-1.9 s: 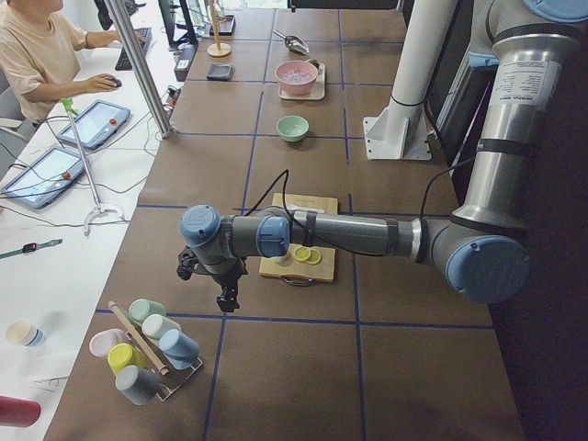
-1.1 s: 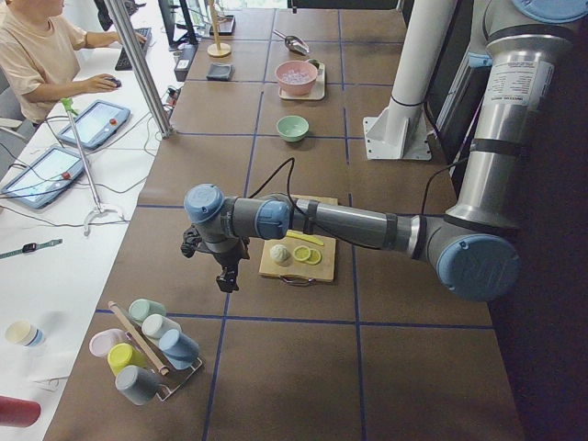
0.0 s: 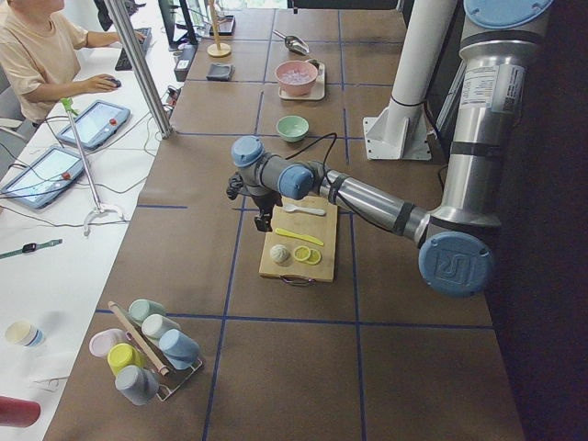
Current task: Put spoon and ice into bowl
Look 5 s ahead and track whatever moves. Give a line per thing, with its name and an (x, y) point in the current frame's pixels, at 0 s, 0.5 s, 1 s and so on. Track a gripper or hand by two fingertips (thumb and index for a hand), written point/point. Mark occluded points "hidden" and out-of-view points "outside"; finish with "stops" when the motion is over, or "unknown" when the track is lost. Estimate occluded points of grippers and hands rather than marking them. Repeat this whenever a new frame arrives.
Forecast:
white plastic spoon: (303, 209) (303, 209) (303, 209) (303, 209) (303, 206) (302, 174) (302, 142) (301, 126) (300, 122) (300, 125) (300, 129)
human hand on the left: (108, 77)/(120, 82) (108, 77)/(120, 82) (108, 77)/(120, 82) (108, 77)/(120, 82) (108, 77)/(120, 82) (108, 77)/(120, 82) (108, 77)/(120, 82) (89, 56)/(98, 55) (56, 21)/(61, 10) (55, 20)/(62, 10) (56, 22)/(66, 15)
human hand on the right: (137, 42)/(145, 40) (131, 43)/(140, 40) (124, 44)/(132, 40) (121, 46)/(130, 42) (120, 48)/(129, 43) (121, 47)/(129, 42) (121, 45)/(129, 42) stops
robot's left gripper: (271, 231)/(280, 208) (285, 213)/(293, 194) (298, 216)/(304, 199) (301, 216)/(306, 204) (304, 212)/(305, 209) (303, 191)/(304, 188) (302, 148)/(303, 145) (303, 122)/(304, 120) (302, 125)/(303, 123) (299, 127)/(300, 125) (294, 130)/(298, 124)

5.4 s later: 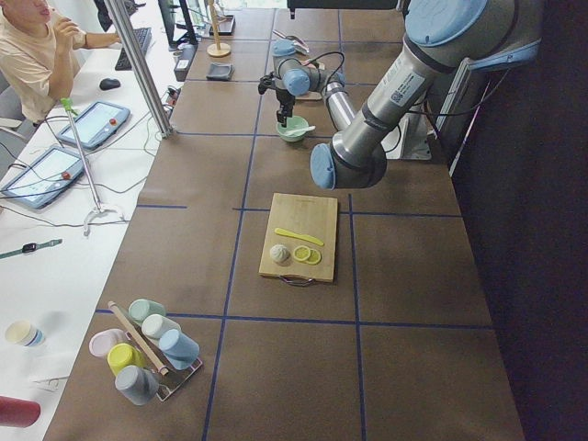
small clear ice cube: hidden hidden (294, 77) (294, 77) (294, 77) (294, 77) (294, 77) (293, 82) (295, 104) hidden hidden
human hand on the left: (57, 24)/(70, 18) (56, 26)/(70, 25) (55, 28)/(70, 30) (58, 28)/(72, 27) (60, 28)/(73, 24) (60, 27)/(73, 23) (61, 27)/(73, 21) (58, 26)/(71, 19) (57, 25)/(68, 18) (56, 24)/(66, 16) (54, 23)/(63, 14)
human hand on the right: (123, 42)/(131, 40) (99, 57)/(101, 59) (76, 72)/(72, 77) stops
robot's left gripper: (284, 129)/(290, 119) (267, 150)/(274, 139) (258, 164)/(265, 152) (257, 164)/(264, 152) (257, 165)/(265, 151) (257, 165)/(265, 150) (257, 165)/(265, 149) (257, 166)/(266, 151) (257, 170)/(266, 154) stops
robot's right gripper: (293, 19)/(293, 13) (290, 35)/(294, 29) (294, 64)/(298, 57) (295, 74)/(298, 66) (295, 79)/(298, 70) (295, 80)/(298, 73) (295, 78)/(295, 76) (293, 82)/(294, 80) (294, 108)/(295, 106) (292, 117)/(293, 115) (287, 107)/(293, 102)

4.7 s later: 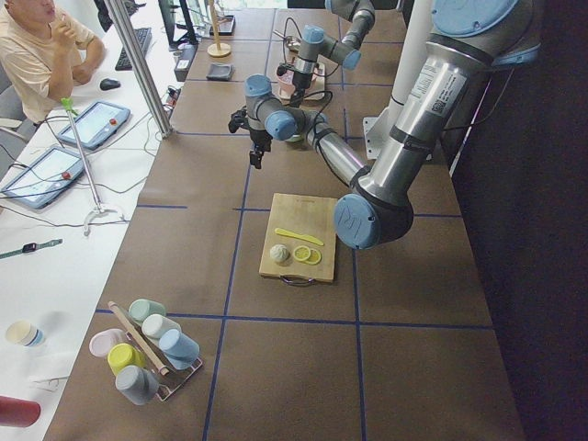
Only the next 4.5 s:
robot's left gripper: (259, 169)/(268, 153) (257, 181)/(267, 165) (234, 211)/(249, 192) (215, 241)/(235, 219) (215, 260)/(235, 235) (243, 284)/(259, 255) (256, 306)/(269, 276) (257, 314)/(269, 283) (255, 313)/(267, 282) (248, 313)/(263, 284)
robot's right gripper: (290, 117)/(294, 113) (284, 88)/(290, 83) (282, 42)/(285, 37) (284, 17)/(283, 12) (290, 12)/(287, 7) (291, 12)/(289, 6) (291, 13)/(288, 7) (286, 13)/(284, 6) stops

